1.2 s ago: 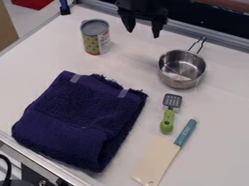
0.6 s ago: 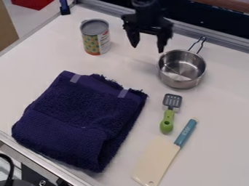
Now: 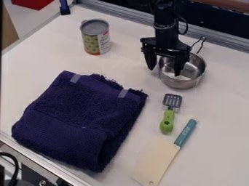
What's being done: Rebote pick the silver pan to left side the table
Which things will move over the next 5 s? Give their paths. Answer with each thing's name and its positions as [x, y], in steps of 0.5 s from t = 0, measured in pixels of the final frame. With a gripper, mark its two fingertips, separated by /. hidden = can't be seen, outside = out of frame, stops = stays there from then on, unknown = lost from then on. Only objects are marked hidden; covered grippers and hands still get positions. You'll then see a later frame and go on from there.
silver pan: [182, 67] [183, 68] [185, 68] [183, 62] [152, 32] [87, 23] [55, 28] [55, 44] [57, 53] [60, 51] [63, 50]
black robot gripper: [151, 70]/[177, 76] [154, 71]/[171, 76] [158, 71]/[166, 72] [156, 66]/[162, 66] [124, 38]/[131, 38] [64, 31]/[72, 33] [35, 37]/[42, 38] [36, 52]/[43, 53] [36, 58]/[45, 59] [34, 51]/[50, 53] [32, 43]/[55, 46]

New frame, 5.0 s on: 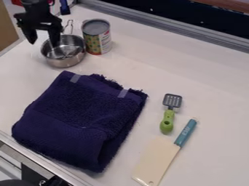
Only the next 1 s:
black robot gripper: [32, 43]/[55, 46] [43, 24]/[68, 27] [90, 45]/[116, 52]

